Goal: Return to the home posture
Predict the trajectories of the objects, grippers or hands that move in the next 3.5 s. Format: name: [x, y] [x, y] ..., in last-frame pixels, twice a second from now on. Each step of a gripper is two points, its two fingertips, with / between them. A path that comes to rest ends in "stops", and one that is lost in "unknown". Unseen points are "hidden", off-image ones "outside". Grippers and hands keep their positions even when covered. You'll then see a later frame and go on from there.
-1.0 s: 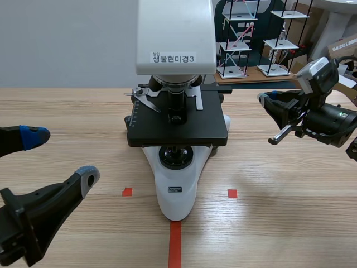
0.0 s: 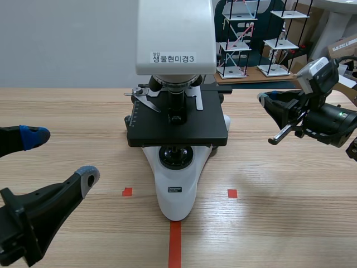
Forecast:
right gripper: [264, 95]/[260, 97] [264, 95]/[260, 97] [292, 108]/[277, 116] [303, 121]/[261, 149] [290, 132]/[242, 181] [290, 134]/[242, 183] stops

